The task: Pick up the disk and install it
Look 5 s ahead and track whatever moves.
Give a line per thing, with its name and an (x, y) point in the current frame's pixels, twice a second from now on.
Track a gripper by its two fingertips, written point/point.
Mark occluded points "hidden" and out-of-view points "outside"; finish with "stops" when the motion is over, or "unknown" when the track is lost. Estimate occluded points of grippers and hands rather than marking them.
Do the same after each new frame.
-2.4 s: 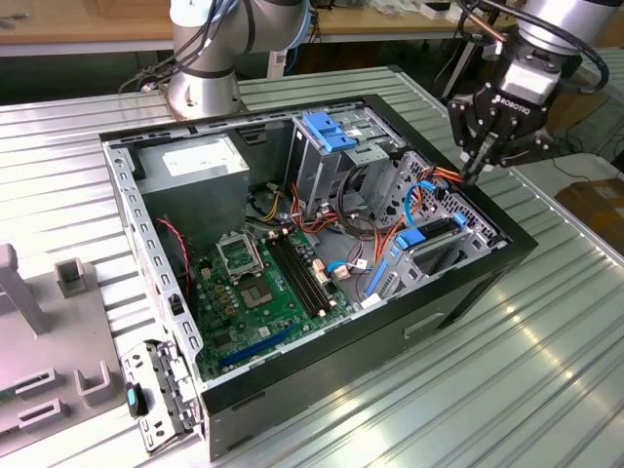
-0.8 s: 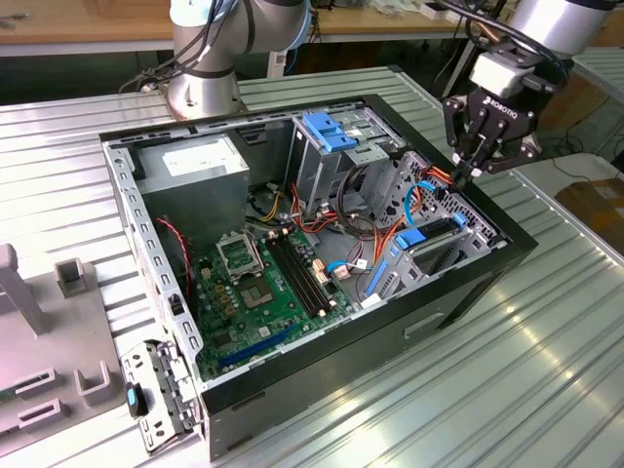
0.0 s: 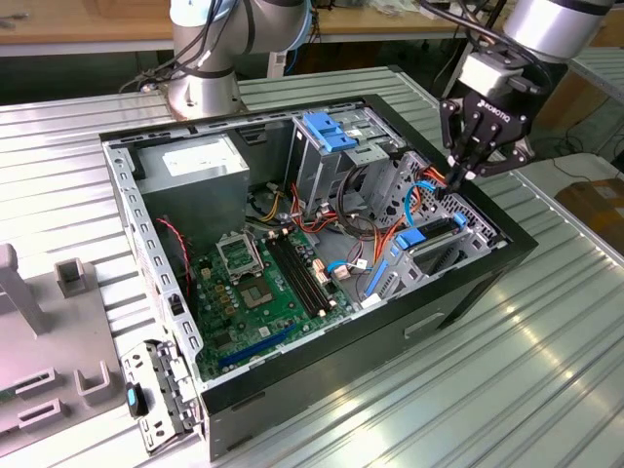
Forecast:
SATA power connector with red-orange wires: (449, 186) (448, 190) (446, 194) (444, 198) (442, 202) (443, 206) (444, 209) (443, 212) stops
gripper: (453, 182)/(458, 185) (448, 185)/(452, 188) (453, 190)/(457, 194) (451, 195)/(455, 199) (449, 198)/(453, 201) (453, 205)/(457, 209) (451, 206)/(455, 210) (449, 208)/(453, 212) stops

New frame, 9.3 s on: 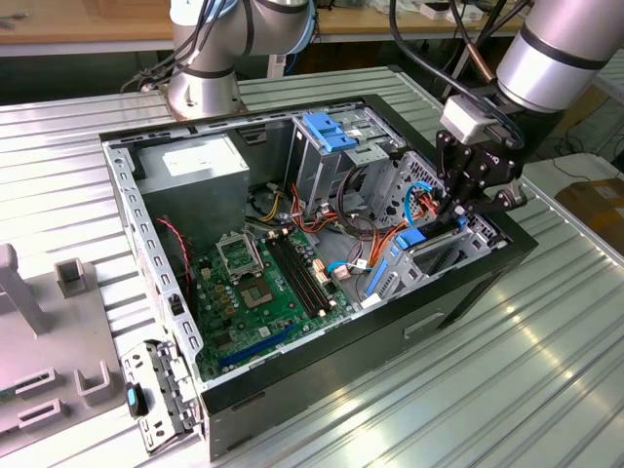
gripper: (446, 212)/(450, 216) (445, 212)/(449, 217) (444, 214)/(447, 218) (443, 210)/(450, 219) (449, 210)/(451, 211) (450, 210)/(450, 210) (450, 210)/(450, 210) (463, 187)/(463, 188) (456, 182)/(456, 182) (443, 174)/(450, 182) (443, 178)/(450, 186)

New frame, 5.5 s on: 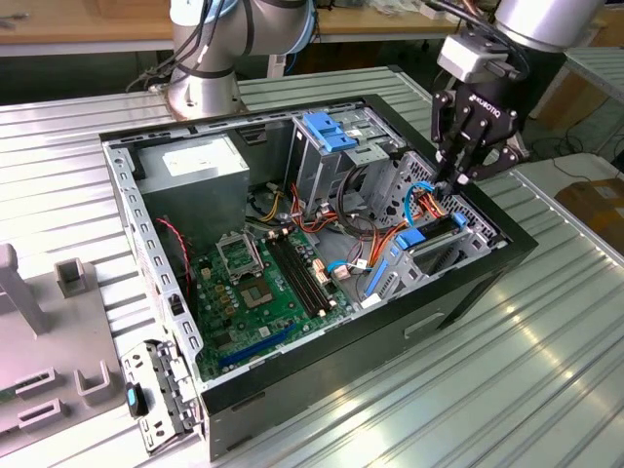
blue SATA data cable connector: (439, 193) (438, 192) (438, 195) (441, 201) (439, 203) (438, 205) (439, 207) (436, 207) (434, 209) (433, 213) (432, 215)
gripper: (442, 179)/(453, 190) (443, 187)/(446, 190) (444, 188)/(447, 191) (447, 194)/(450, 197) (444, 198)/(448, 201) (445, 200)/(449, 204) (446, 201)/(450, 204) (444, 202)/(447, 206) (440, 204)/(444, 208) (439, 207)/(443, 211) (440, 210)/(443, 213)

